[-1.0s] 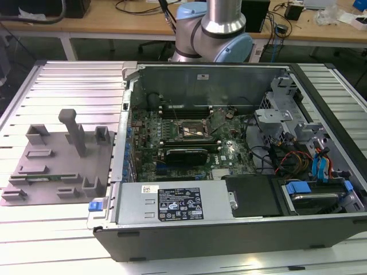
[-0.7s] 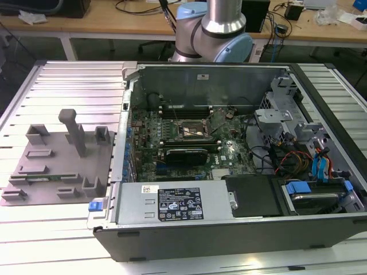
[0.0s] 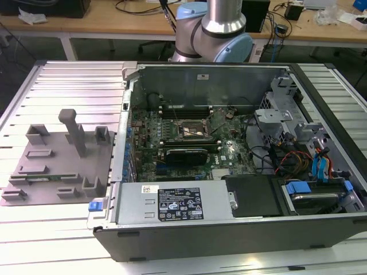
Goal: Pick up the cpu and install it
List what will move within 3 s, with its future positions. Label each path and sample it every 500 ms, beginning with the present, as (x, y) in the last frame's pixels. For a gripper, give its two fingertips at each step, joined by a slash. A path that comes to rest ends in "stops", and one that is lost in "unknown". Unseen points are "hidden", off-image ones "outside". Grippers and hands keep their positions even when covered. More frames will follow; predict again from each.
gripper: (1, 87)/outside (4, 86)/outside (8, 86)/outside (14, 86)/outside (21, 86)/outside (27, 86)/(1, 87) (34, 86)/(8, 87)

